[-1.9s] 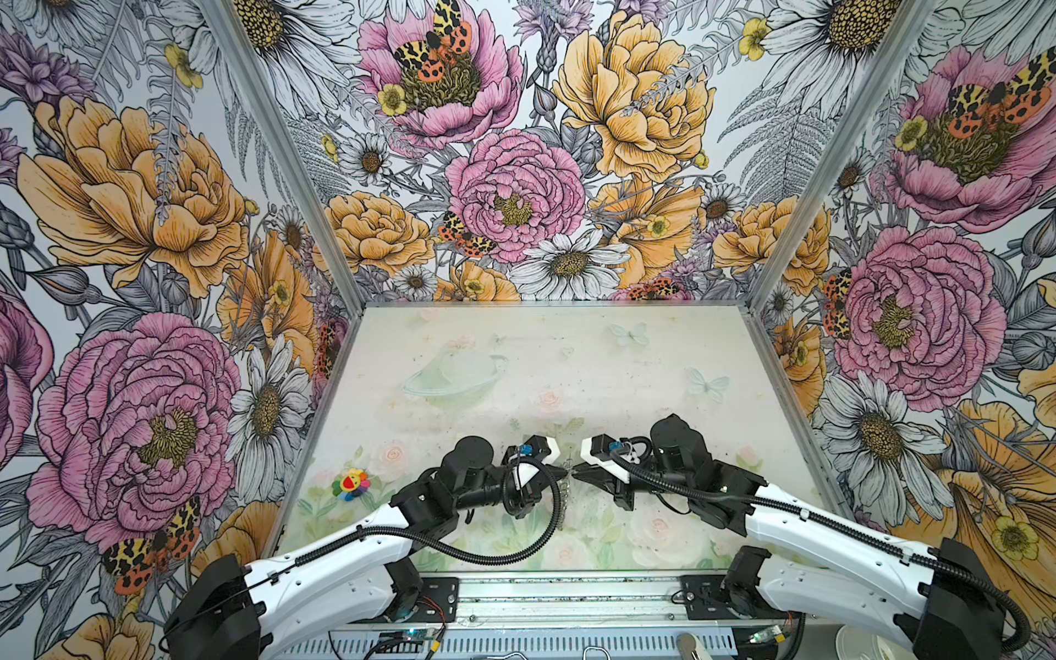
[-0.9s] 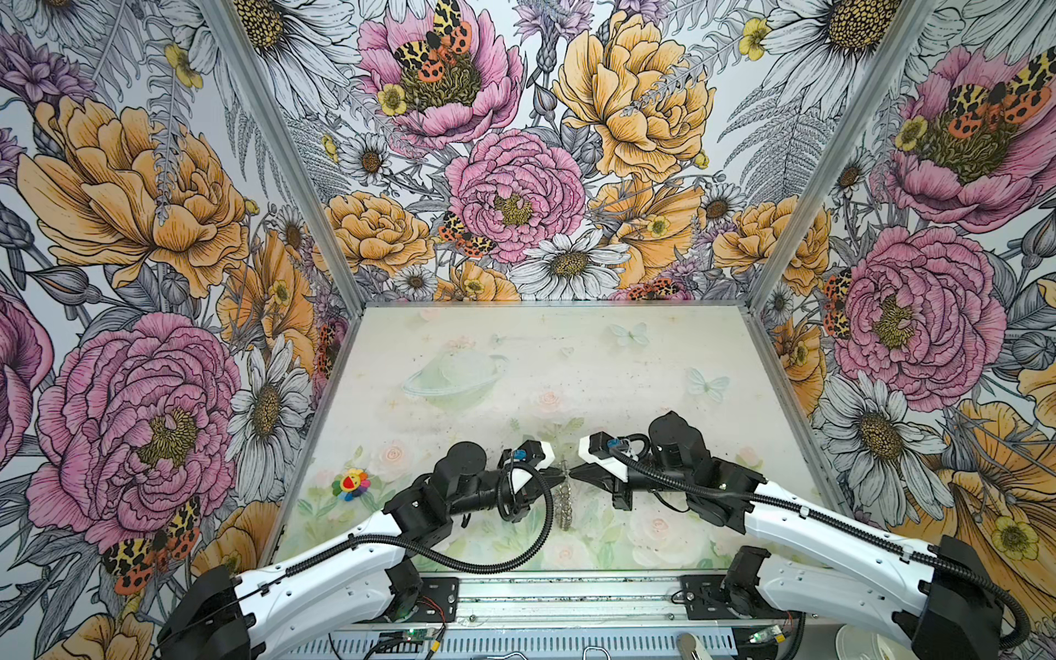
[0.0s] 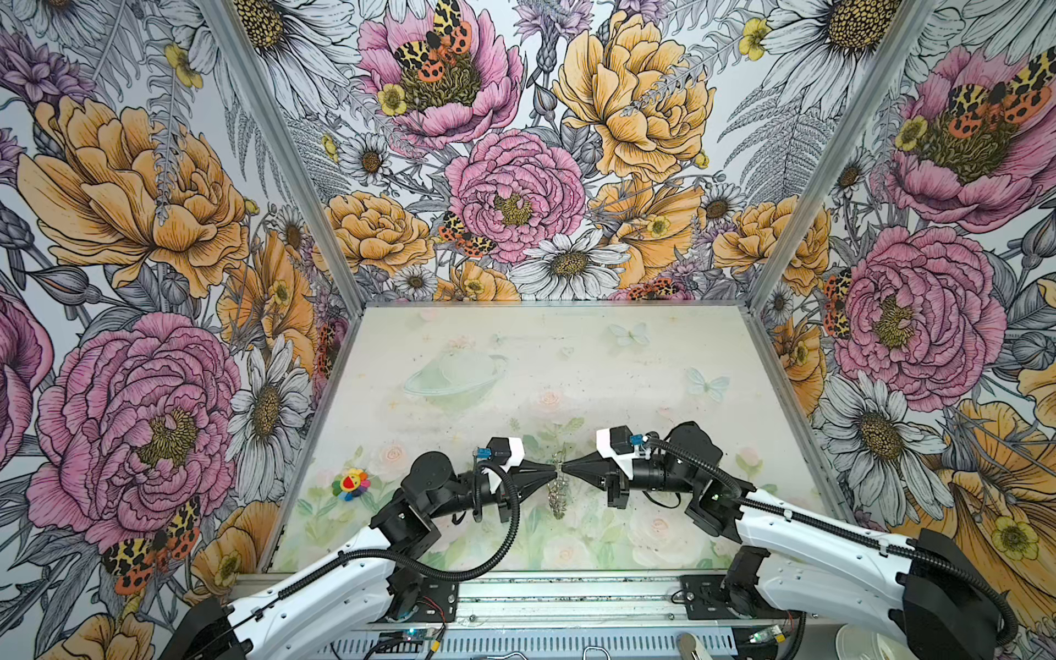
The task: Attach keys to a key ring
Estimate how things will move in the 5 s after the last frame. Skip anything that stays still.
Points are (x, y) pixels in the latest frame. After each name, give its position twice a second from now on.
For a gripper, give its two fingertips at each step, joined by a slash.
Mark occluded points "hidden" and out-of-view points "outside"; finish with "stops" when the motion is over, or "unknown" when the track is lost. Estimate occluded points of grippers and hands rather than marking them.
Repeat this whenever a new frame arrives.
robot's left gripper: (555, 469)/(556, 473) (556, 471)/(557, 475) (557, 473)/(557, 473) (564, 482)/(564, 482) (564, 486)/(564, 486) (565, 487)/(565, 487) (563, 485)/(564, 486) (555, 471)/(558, 479) stops

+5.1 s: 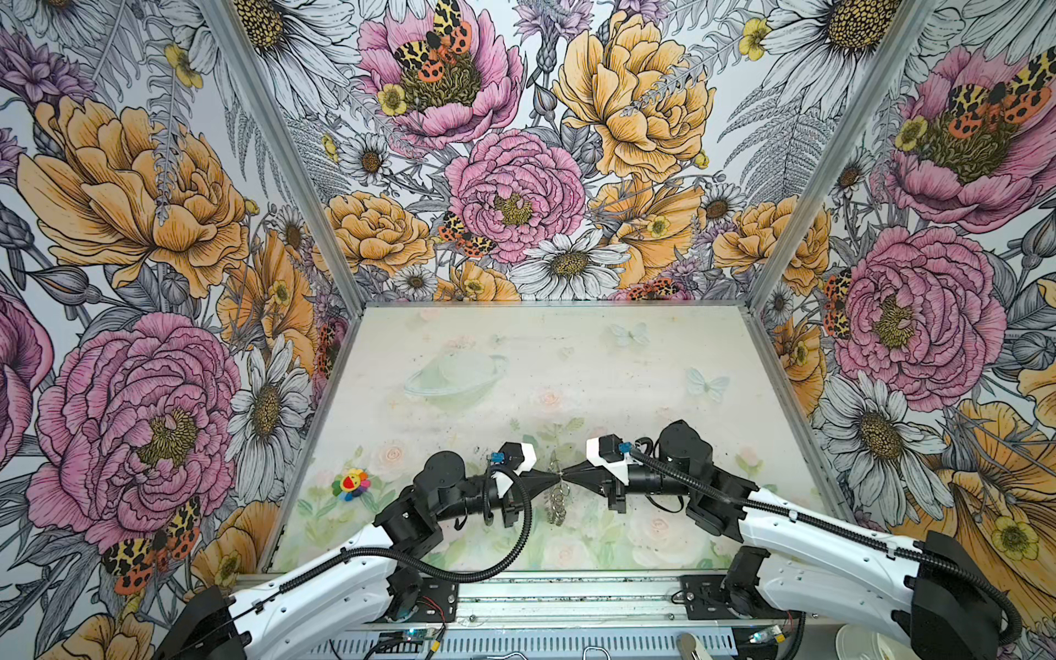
robot's right gripper: (562, 476)/(562, 473) (569, 482)/(569, 478) (568, 483)/(568, 482) (565, 480)/(565, 479) (565, 478)/(565, 477) (562, 478)/(562, 477) (561, 477)/(562, 476) (583, 451)/(586, 444) (619, 452)/(623, 451) (636, 476)/(643, 477) (634, 473)/(642, 474)

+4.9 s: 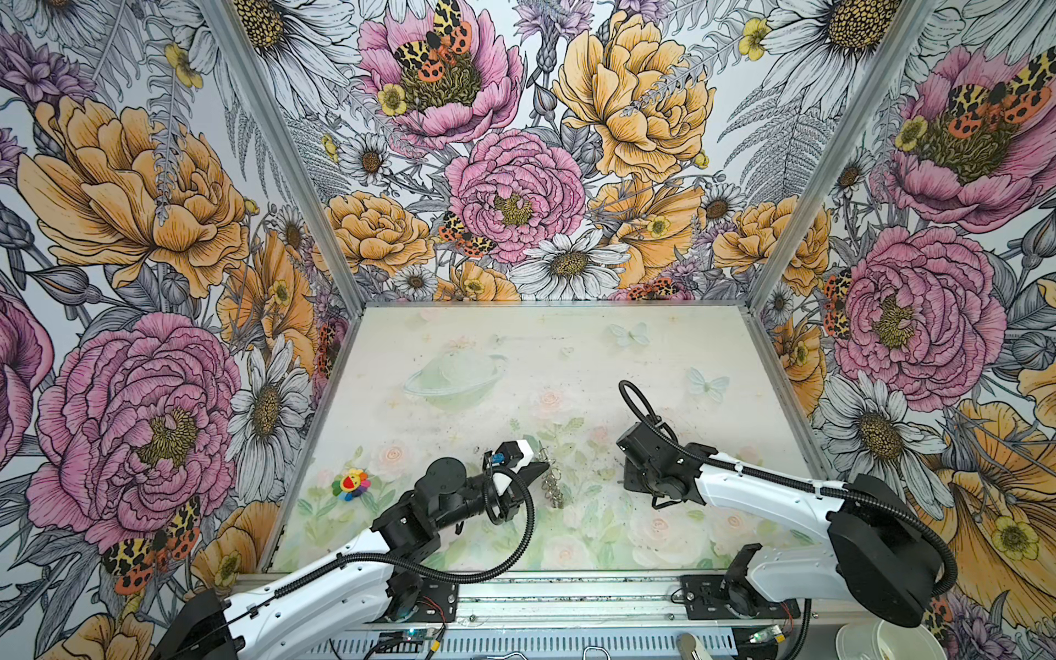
metal key ring plate with small rings: (551, 479) (549, 482) (549, 482) (549, 482) (550, 482) (552, 483) (555, 487) (558, 493) (562, 499) stops
robot's left gripper: (548, 465)/(548, 465) (548, 466)/(548, 466) (548, 466)/(548, 466) (548, 466)/(548, 466) (548, 466)/(548, 466) (548, 467)/(548, 467) (558, 480)/(558, 480) (562, 487)/(562, 487) (566, 499)/(566, 499) stops
robot's right gripper: (634, 474)/(642, 475) (636, 476)/(645, 477) (641, 475)/(642, 475) (645, 476)/(646, 476) (646, 478)/(649, 479) (648, 474)/(649, 474) (615, 442)/(615, 442) (587, 464)/(587, 464) (579, 489)/(579, 489) (577, 498)/(577, 498) (575, 503)/(575, 503)

